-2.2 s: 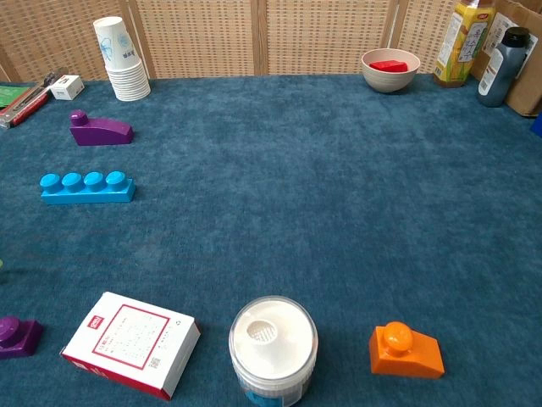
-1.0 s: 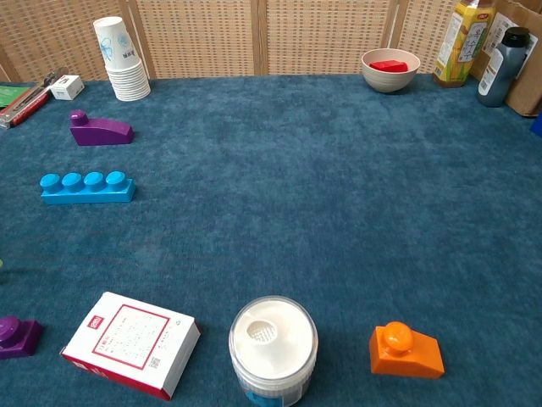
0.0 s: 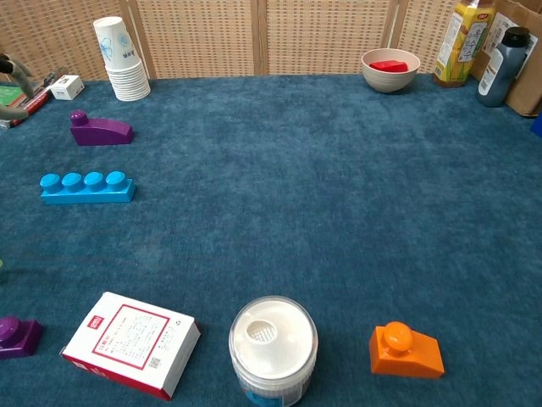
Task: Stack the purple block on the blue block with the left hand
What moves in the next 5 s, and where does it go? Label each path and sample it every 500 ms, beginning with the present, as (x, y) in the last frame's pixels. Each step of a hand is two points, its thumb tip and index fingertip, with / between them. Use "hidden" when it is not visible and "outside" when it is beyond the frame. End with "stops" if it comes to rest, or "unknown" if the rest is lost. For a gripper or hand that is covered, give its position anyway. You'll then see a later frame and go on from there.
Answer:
purple sloped block: (101, 131) (101, 131) (101, 131) (101, 131) (99, 131) (96, 128) (91, 115) (68, 123) (48, 144) (54, 165) (65, 165)
left robot hand: (25, 114)/(31, 95) (57, 122)/(66, 95) (76, 133)/(94, 100) (90, 138)/(110, 109) (91, 139)/(105, 115) (89, 137)/(98, 115) (83, 125)/(94, 102) (58, 134)/(75, 109) (37, 155)/(56, 128) (42, 175)/(60, 149) (54, 175)/(70, 150)

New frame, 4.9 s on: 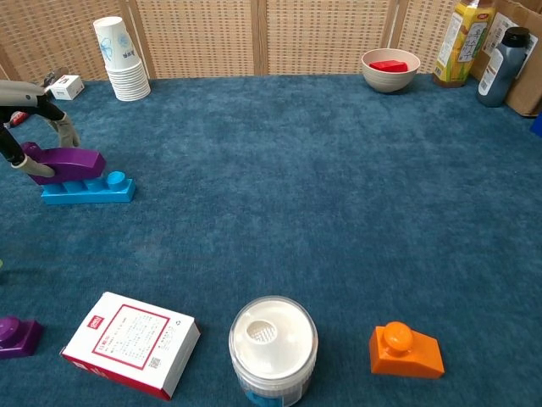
purple sloped block: (64, 164) (69, 170) (71, 173) (74, 175) (75, 173) (77, 170) (74, 175) stops
left robot hand: (53, 174)/(69, 148) (58, 180)/(74, 154) (61, 184)/(77, 159) (66, 187)/(80, 161) (70, 184)/(89, 151) (73, 177)/(106, 125) (79, 150)/(102, 95) (97, 131)/(107, 96) (122, 138)/(125, 116) (130, 149)/(133, 127) (130, 155)/(132, 131)

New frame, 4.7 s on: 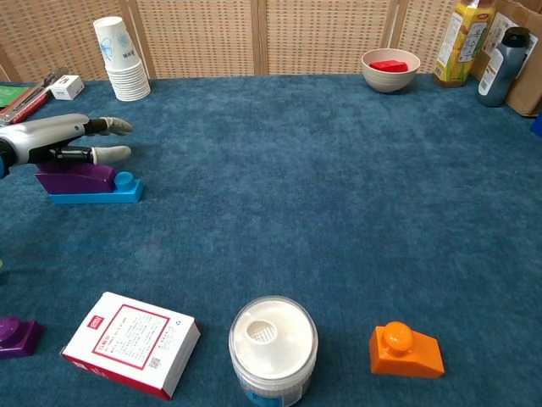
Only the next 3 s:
left robot hand: (130, 152)/(132, 130) (130, 157)/(133, 132) (130, 146)/(133, 120) (108, 114)/(113, 86) outside outside outside

